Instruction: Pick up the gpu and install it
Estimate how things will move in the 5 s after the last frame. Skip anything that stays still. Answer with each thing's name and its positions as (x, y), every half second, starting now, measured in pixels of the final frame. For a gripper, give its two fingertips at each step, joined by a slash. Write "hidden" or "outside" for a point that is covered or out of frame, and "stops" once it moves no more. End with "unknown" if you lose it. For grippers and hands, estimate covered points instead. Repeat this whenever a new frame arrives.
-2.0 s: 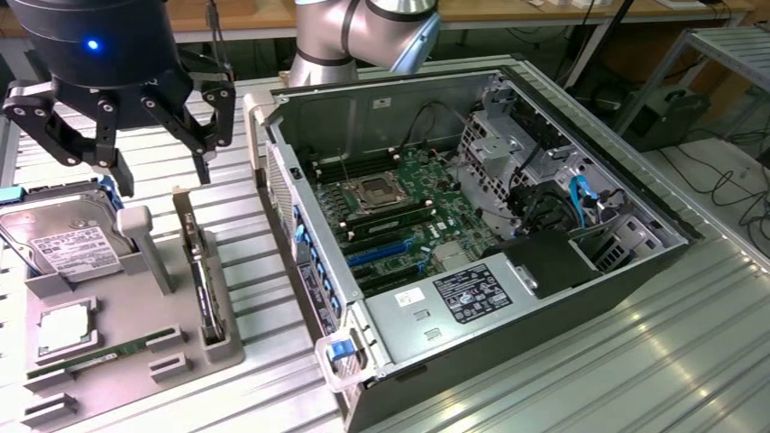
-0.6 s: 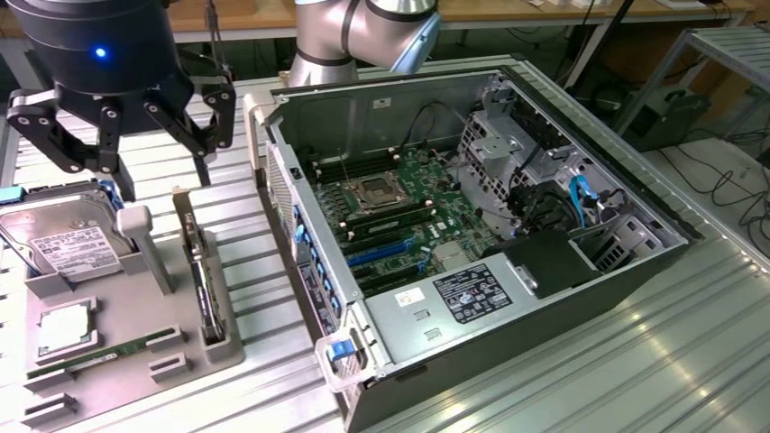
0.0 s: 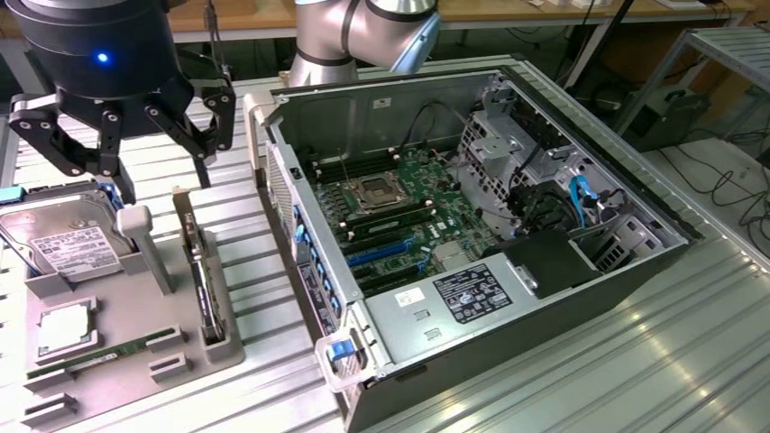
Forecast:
gripper: (203, 185)/(136, 199) (203, 186)/(137, 201) (203, 188)/(137, 203) (204, 190)/(138, 205) (204, 191)/(139, 206) (204, 193)/(139, 208) (205, 194)/(140, 210) (205, 196)/(141, 211) stops

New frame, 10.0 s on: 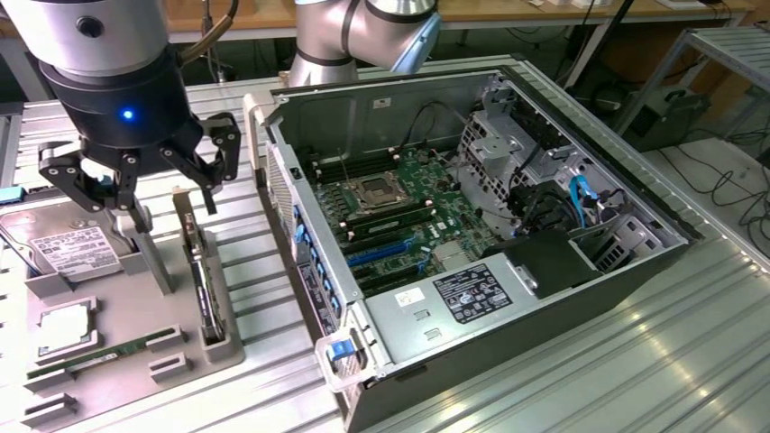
gripper: (209, 210)/(148, 226) (209, 211)/(148, 227) (210, 212)/(149, 228) (210, 214)/(150, 230) (212, 219)/(151, 235) (214, 229)/(156, 245) (216, 237)/(159, 254) (220, 251)/(164, 268) stops

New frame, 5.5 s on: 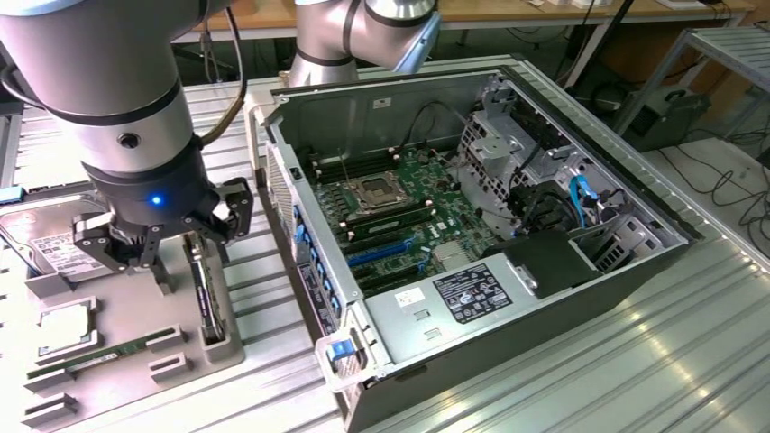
gripper: (222, 259)/(166, 276) (223, 261)/(167, 278) (224, 265)/(169, 282) (224, 267)/(170, 285) (225, 269)/(171, 286) (225, 271)/(172, 288) (226, 272)/(172, 290) (226, 274)/(173, 291) stops

